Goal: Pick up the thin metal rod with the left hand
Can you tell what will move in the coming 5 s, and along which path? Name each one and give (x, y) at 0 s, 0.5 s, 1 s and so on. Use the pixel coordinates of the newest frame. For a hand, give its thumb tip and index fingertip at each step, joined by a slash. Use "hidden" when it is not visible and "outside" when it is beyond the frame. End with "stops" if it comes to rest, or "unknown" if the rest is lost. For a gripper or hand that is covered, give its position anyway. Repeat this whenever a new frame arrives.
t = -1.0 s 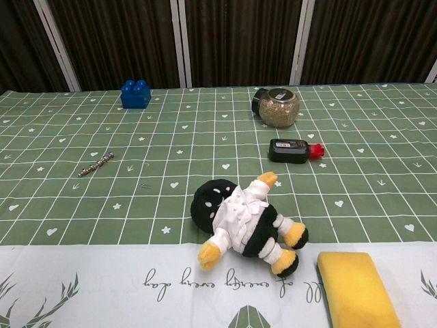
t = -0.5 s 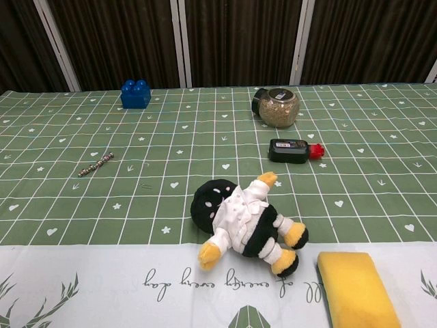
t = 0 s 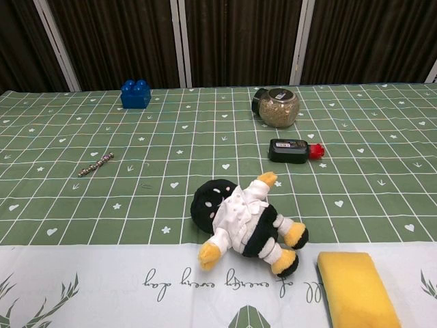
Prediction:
thin beaded metal rod: (96, 165) (96, 165) (96, 165) (96, 165) (107, 162) stops
five-fingered robot hand: outside outside (47, 167)/(57, 115) (68, 169)/(76, 120) (94, 176)/(100, 129) (100, 173)/(107, 127) (89, 165)/(95, 118) (81, 158)/(85, 140) (75, 157)/(74, 151) (85, 164)/(85, 158) (92, 169)/(89, 161)

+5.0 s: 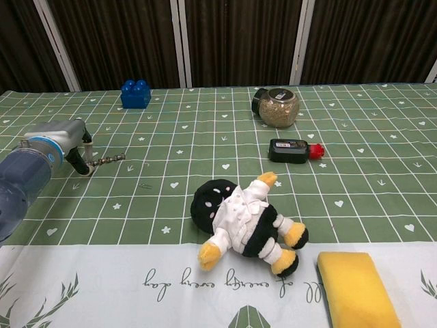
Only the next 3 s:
thin beaded metal rod: (105, 161) (105, 152) (98, 124) (115, 124) (131, 150) (133, 158) (133, 163)
five-fingered robot hand: (92, 169)/(89, 161) (90, 159)/(88, 152) (77, 127)/(80, 120) (100, 109)/(106, 107) (121, 135)/(128, 134) (124, 145)/(130, 143) (123, 150)/(130, 148)

